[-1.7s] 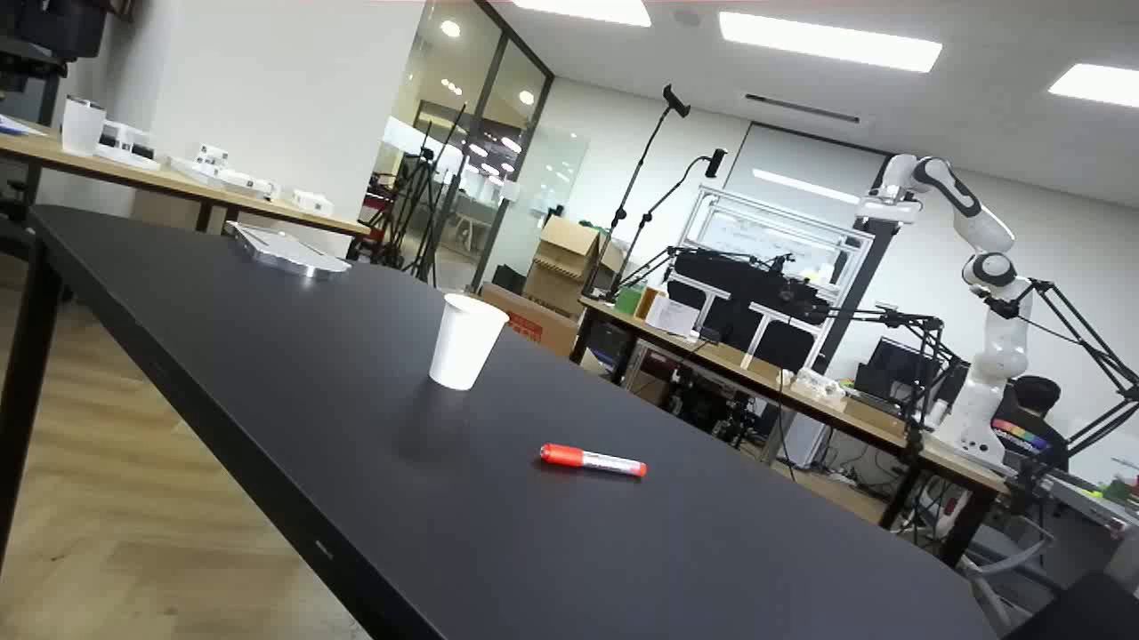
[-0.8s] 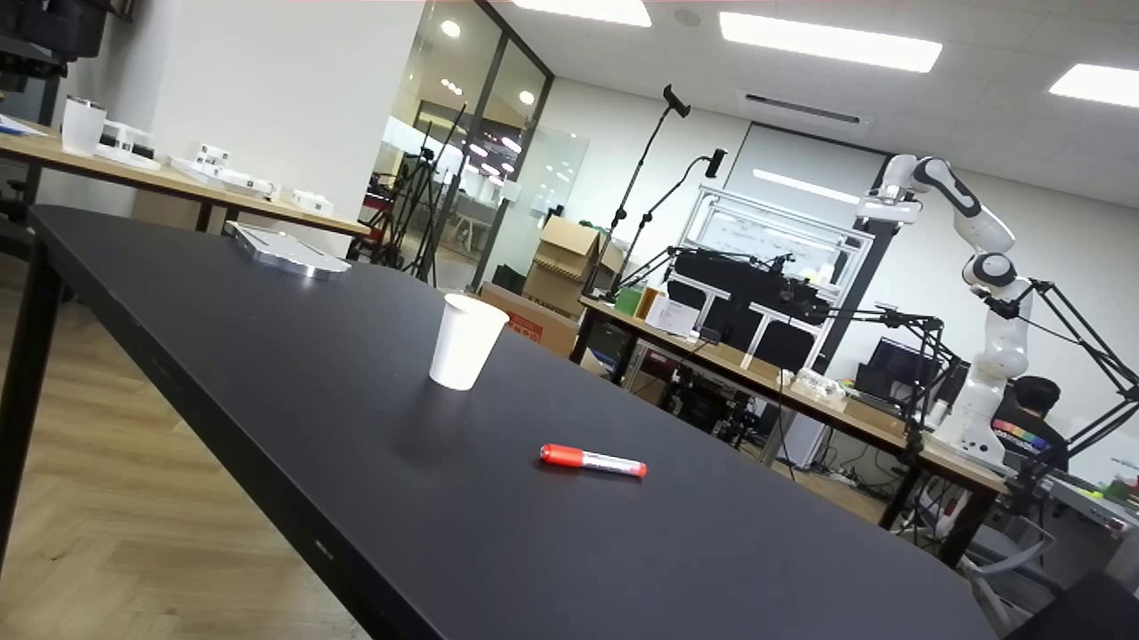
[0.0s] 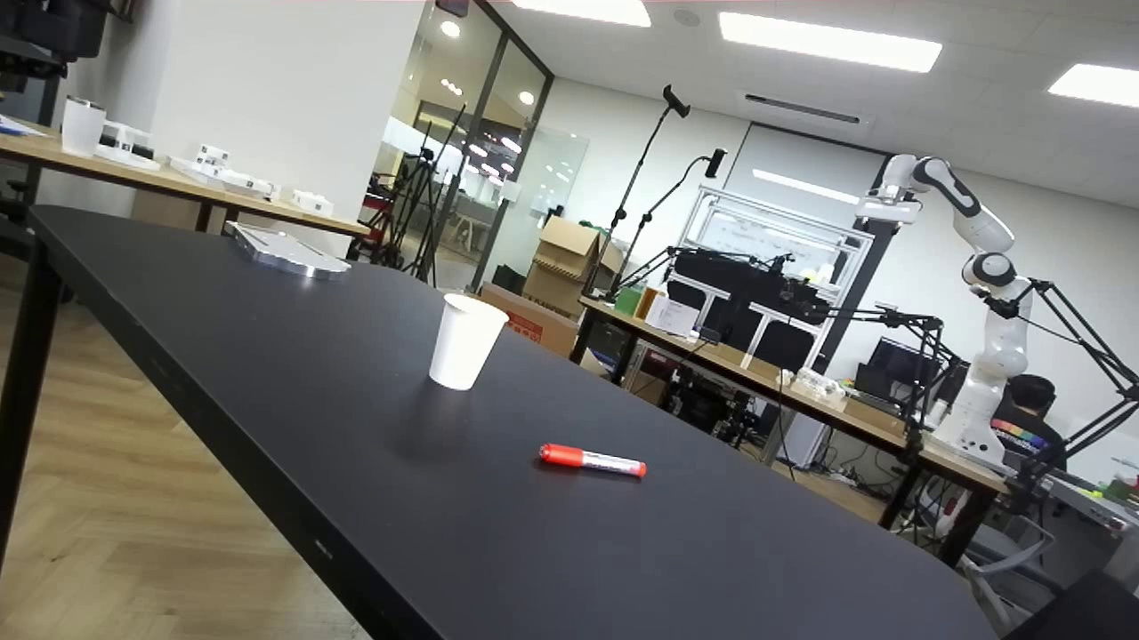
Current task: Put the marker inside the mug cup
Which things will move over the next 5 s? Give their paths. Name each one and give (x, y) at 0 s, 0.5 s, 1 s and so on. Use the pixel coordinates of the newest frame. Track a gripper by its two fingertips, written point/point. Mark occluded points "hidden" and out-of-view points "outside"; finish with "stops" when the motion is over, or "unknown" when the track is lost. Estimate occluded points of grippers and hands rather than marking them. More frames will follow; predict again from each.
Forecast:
gripper: outside/(456, 8) outside/(457, 9) (551, 28)/(481, 39) (665, 182)/(593, 172) (737, 266)/(675, 248) (718, 292)/(672, 276) (688, 315)/(647, 296) (657, 379)/(619, 350) (645, 407)/(609, 376) (630, 416)/(597, 383) (586, 454)/(565, 415)

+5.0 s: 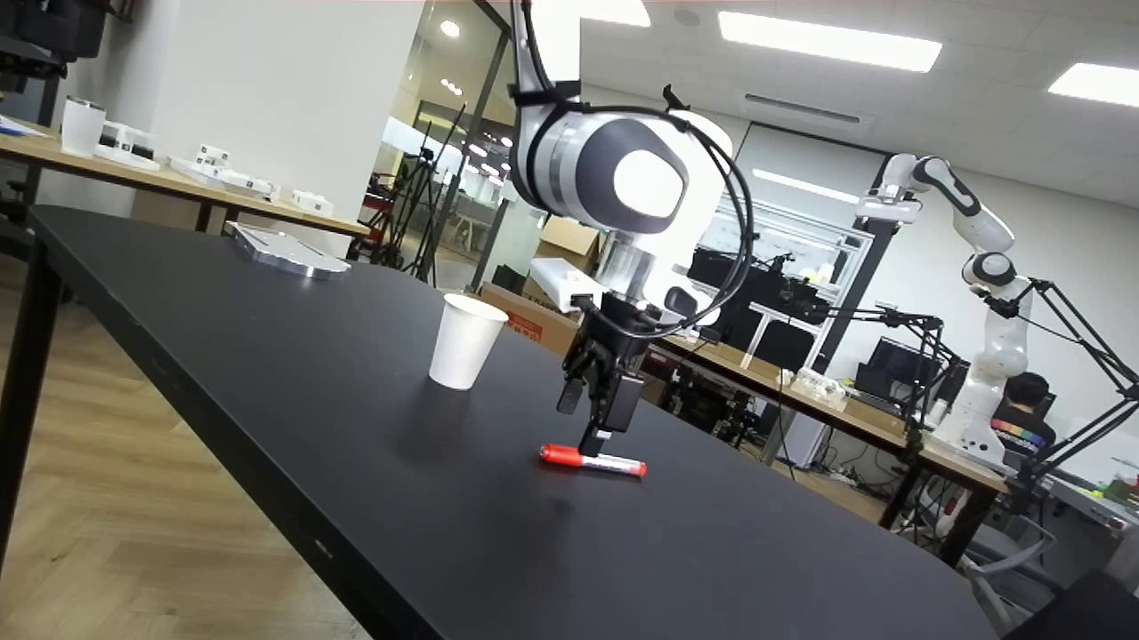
red and white marker: (593, 460) (593, 460) (596, 467) (582, 443) (565, 415) (566, 346) (555, 290) (529, 265) (501, 245) (483, 246) (487, 263)
gripper: (586, 454)/(565, 415) (572, 475)/(559, 442) (578, 472)/(573, 461) (566, 476)/(561, 468) (539, 412)/(538, 408) (546, 338)/(547, 337) (537, 276)/(539, 277) (519, 234)/(521, 235) (485, 225)/(488, 226) (467, 228)/(471, 231) (477, 245)/(481, 247)

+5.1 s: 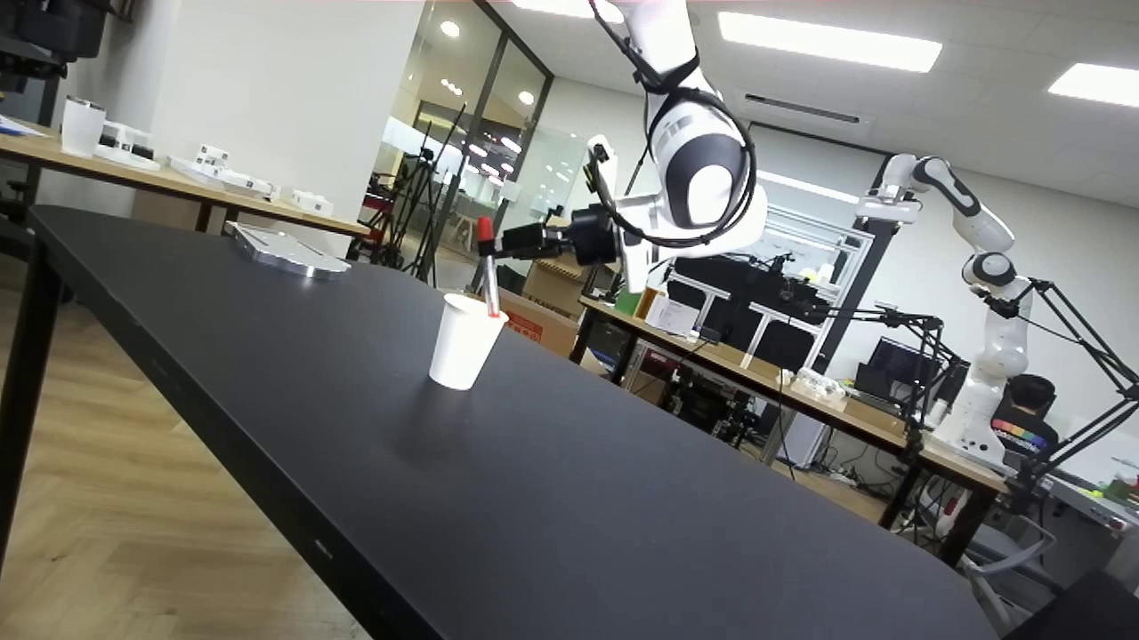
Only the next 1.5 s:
red and white marker: (489, 268) (471, 297) (466, 328) (477, 334)
gripper: (478, 253)/(482, 255) (460, 276)/(465, 278) (461, 275)/(473, 278) (482, 247)/(500, 251)

